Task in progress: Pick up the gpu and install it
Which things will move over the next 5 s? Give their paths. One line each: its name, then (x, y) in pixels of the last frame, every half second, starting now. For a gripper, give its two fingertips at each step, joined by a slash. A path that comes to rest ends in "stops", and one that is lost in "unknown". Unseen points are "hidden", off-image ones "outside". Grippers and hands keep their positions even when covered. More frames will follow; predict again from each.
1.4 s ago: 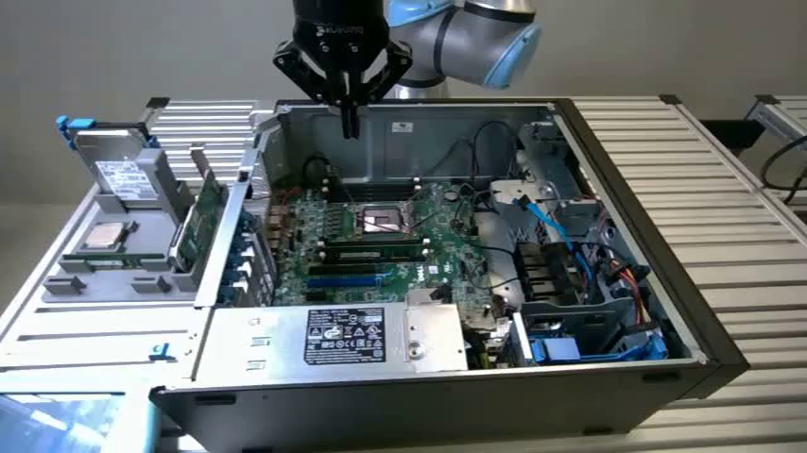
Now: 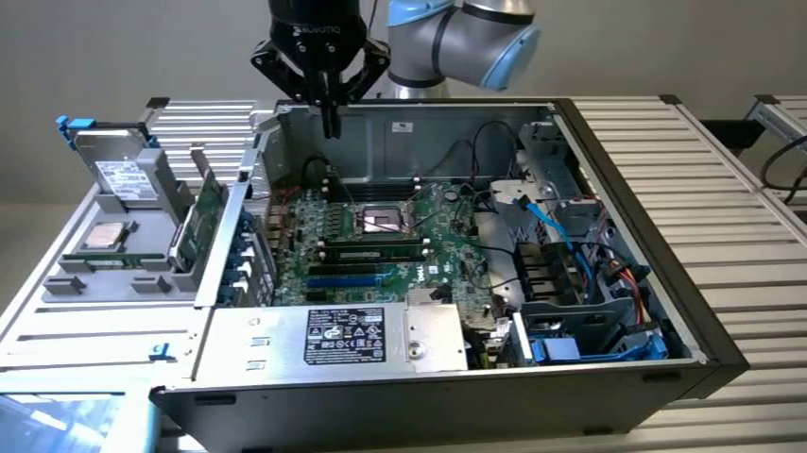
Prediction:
gripper: (336, 132)/(335, 132) (315, 132)/(314, 132) (294, 133)/(292, 133) (273, 133)/(271, 133) (252, 133)/(250, 133) (231, 136)/(230, 136) (212, 141)/(210, 141) (192, 146)/(191, 146) (174, 150)/(173, 150) stops

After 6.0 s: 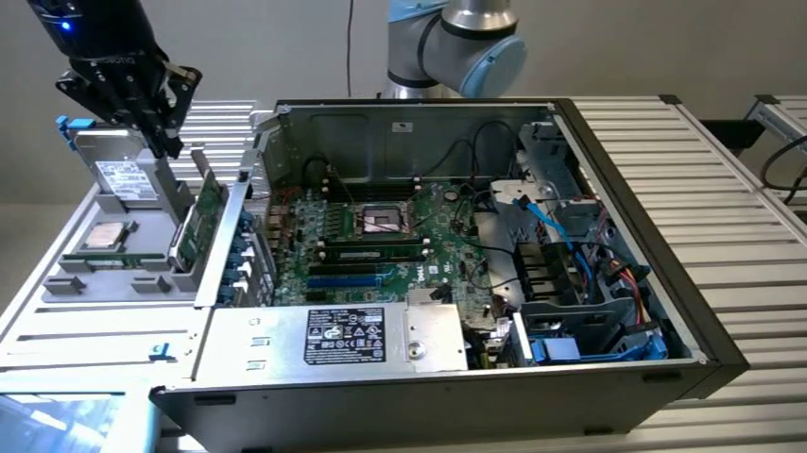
gripper: (173, 154)/(168, 154) (183, 154)/(158, 154) (181, 159)/(150, 159) (178, 166)/(148, 166) (179, 172)/(149, 172) (178, 178)/(149, 178) (179, 184)/(150, 184) (181, 188)/(152, 189) (185, 190)/(157, 191) (188, 195)/(160, 196) (190, 200)/(162, 201)

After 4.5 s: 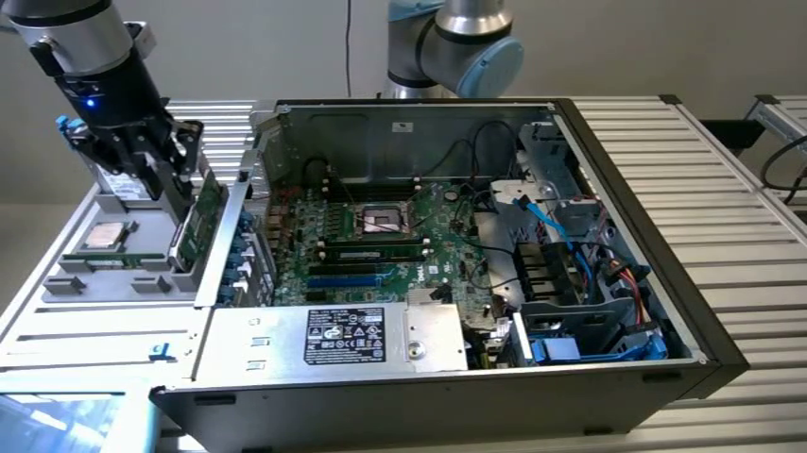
gripper: (188, 195)/(160, 196) (190, 200)/(162, 201) (192, 205)/(165, 207) (194, 212)/(167, 213) (197, 217)/(170, 218) (202, 220)/(176, 221) (205, 223)/(179, 224) (208, 226)/(182, 228) (209, 228)/(184, 229) stops

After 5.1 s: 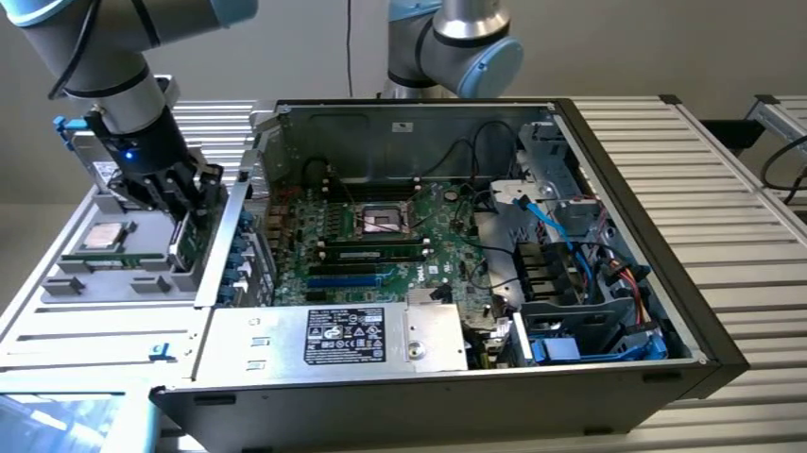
green graphics card: (197, 220) (190, 214) (183, 207) (178, 199) (174, 192) (171, 179) (167, 165) (162, 150) (160, 138) (158, 127) (156, 116)
gripper: (203, 226)/(189, 227) (197, 215)/(183, 216) (191, 203)/(176, 204) (186, 192)/(171, 193) (184, 185)/(168, 186) (181, 172)/(165, 173) (178, 157)/(161, 158) (174, 141)/(156, 142) (170, 123)/(152, 124) (168, 111)/(149, 112) (168, 109)/(149, 109)

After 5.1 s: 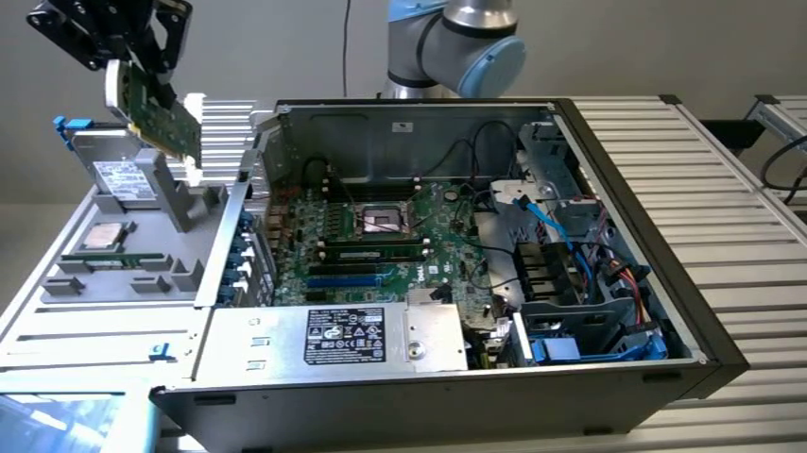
green graphics card: (155, 113) (168, 94) (182, 75) (195, 57) (210, 42) (228, 40) (251, 38) (274, 38) (293, 37) (312, 37) (329, 37)
gripper: (168, 105)/(149, 105) (175, 84)/(157, 85) (188, 63)/(169, 64) (204, 43)/(184, 43) (218, 26)/(198, 26) (235, 24)/(215, 24) (260, 23)/(240, 23) (281, 23)/(261, 23) (300, 23)/(280, 22) (320, 22)/(300, 22) (339, 22)/(319, 22)

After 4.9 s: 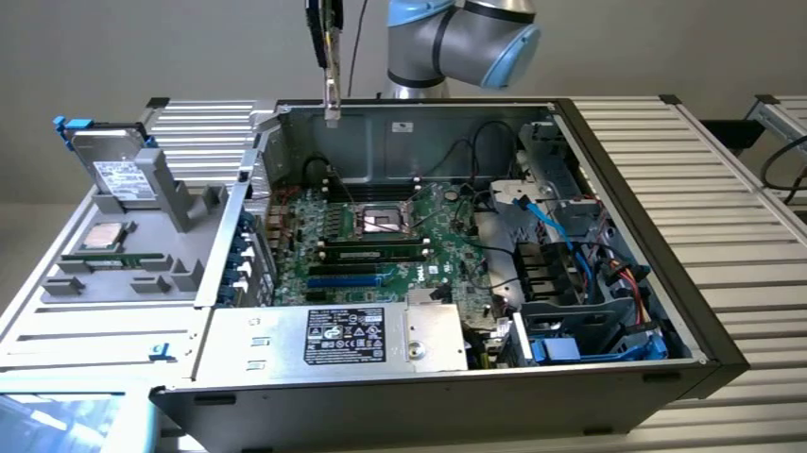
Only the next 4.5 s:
green graphics card: (327, 37) (337, 37) (352, 37) (376, 37) (400, 38) (417, 44) (425, 53) (426, 63) (429, 73) (432, 83)
gripper: (335, 22)/(315, 22) (343, 22)/(323, 22) (361, 22)/(341, 22) (385, 22)/(365, 22) (408, 22)/(389, 22) (426, 28)/(407, 27) (433, 38)/(414, 38) (434, 50)/(415, 49) (435, 61)/(417, 60) (438, 71)/(420, 71)

